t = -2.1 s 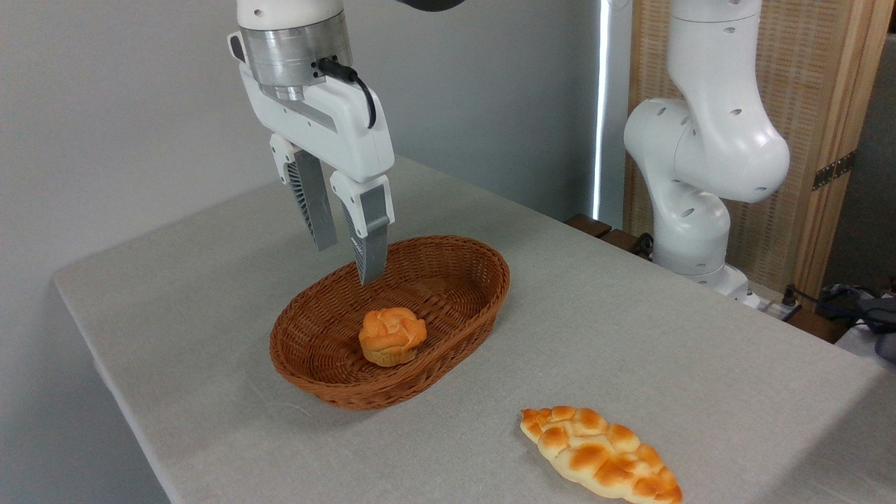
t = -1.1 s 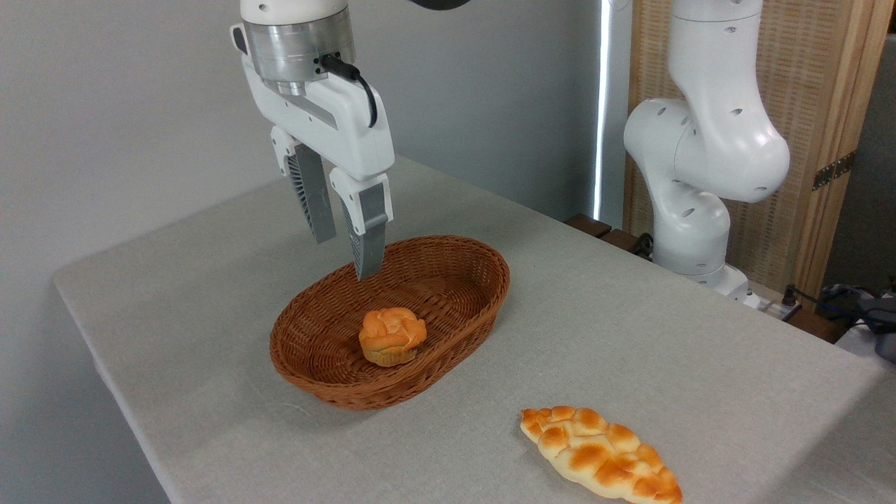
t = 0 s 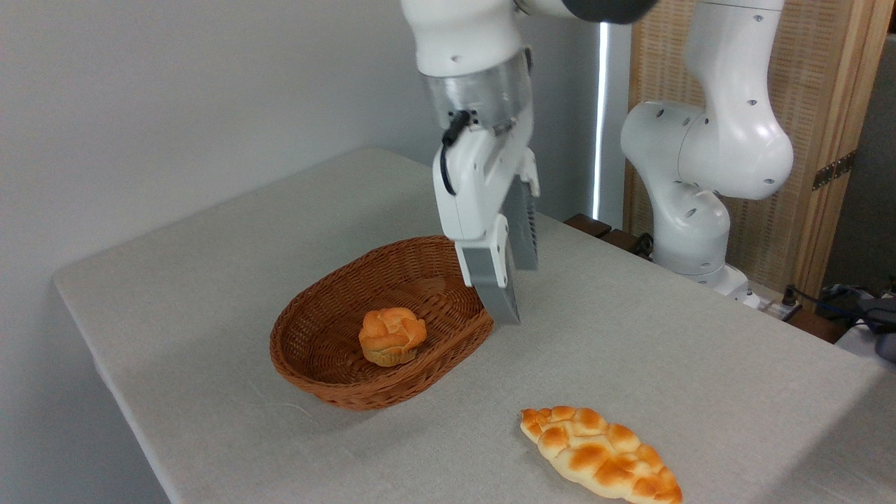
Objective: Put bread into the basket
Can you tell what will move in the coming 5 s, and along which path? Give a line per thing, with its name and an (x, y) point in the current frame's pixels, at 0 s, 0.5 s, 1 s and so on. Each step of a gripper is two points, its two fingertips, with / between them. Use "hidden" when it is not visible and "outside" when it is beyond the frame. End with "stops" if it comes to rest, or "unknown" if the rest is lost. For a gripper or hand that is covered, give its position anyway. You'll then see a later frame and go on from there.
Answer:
braided bread loaf: (599, 454) (599, 454) (599, 454) (599, 454) (599, 454) (599, 454) (599, 454) (601, 455) (603, 454) (559, 398) (504, 329)
robot gripper: (510, 323)/(528, 270) (528, 375)/(552, 321) (546, 418)/(575, 364) (560, 450)/(591, 395) (568, 469)/(601, 413) (578, 476)/(609, 422) (584, 479)/(617, 429) (590, 471)/(615, 432) (592, 466)/(612, 430) (556, 411)/(566, 378) (511, 344)/(510, 314)

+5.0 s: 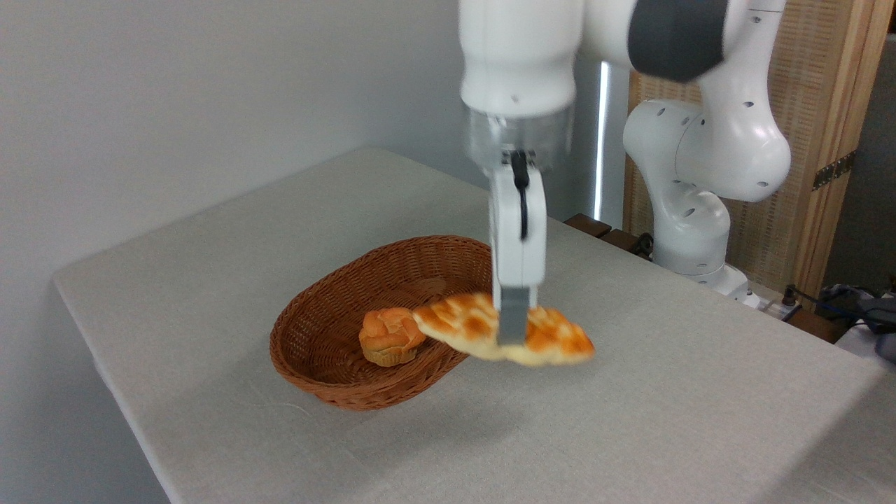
braided bread loaf: (504, 329) (427, 265) (398, 249) (396, 251) (396, 252) (396, 252) (396, 253) (397, 259) (403, 288) (392, 276) (393, 276)
robot gripper: (511, 344)/(510, 314) (441, 277)/(426, 251) (411, 259)/(393, 235) (409, 261)/(391, 236) (409, 263)/(391, 235) (410, 265)/(391, 235) (412, 267)/(391, 235) (413, 269)/(392, 234) (414, 270)/(393, 232) (412, 267)/(390, 228) (405, 262)/(377, 224)

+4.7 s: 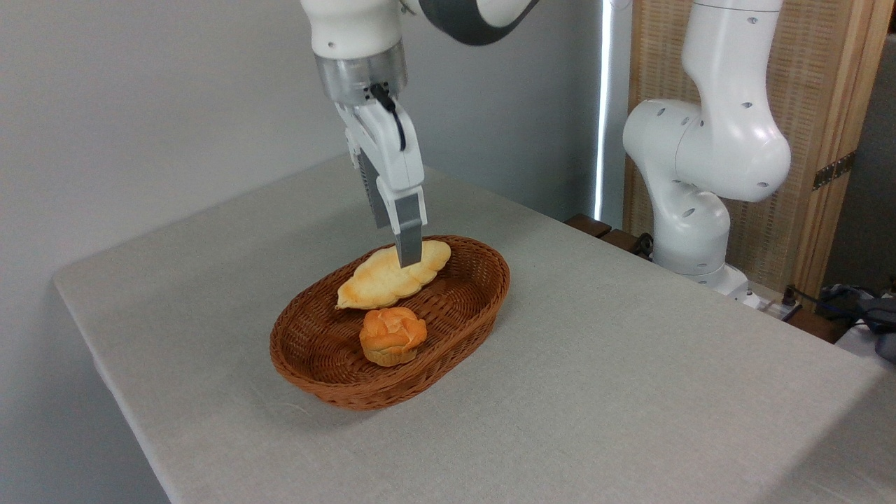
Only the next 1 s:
robot gripper: (410, 265)/(388, 225) (401, 261)/(369, 224) (393, 256)/(350, 222)

